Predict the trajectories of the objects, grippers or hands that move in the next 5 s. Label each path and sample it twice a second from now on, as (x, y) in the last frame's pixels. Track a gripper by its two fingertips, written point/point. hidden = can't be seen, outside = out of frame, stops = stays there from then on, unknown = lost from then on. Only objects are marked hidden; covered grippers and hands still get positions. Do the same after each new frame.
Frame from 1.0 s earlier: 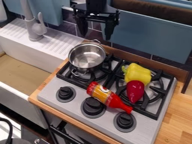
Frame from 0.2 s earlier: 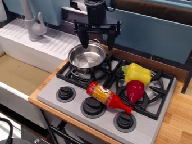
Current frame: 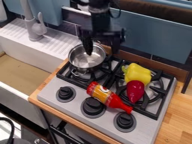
dark red toy vegetable: (135, 91) (135, 91) (135, 91) (135, 91) (135, 91) (135, 91) (135, 91) (135, 90) (132, 83) (114, 71) (79, 64)
black robot gripper: (89, 55)/(115, 54) (86, 67)/(111, 60) (95, 68)/(122, 64) (111, 73)/(139, 76) (120, 86)/(147, 90) (120, 94)/(146, 98) (123, 99)/(145, 102) (123, 98)/(146, 101) (120, 88)/(143, 92) (104, 76)/(125, 80) (69, 68)/(89, 70)

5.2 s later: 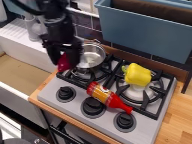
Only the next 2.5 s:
dark red toy vegetable: (65, 60) (67, 55) (81, 52) (87, 58) (82, 58) (81, 58)
black robot gripper: (56, 65)/(75, 67) (58, 59)/(76, 62) (72, 57)/(90, 59) (77, 57)/(98, 58) (77, 55)/(99, 56) (81, 50)/(105, 51)

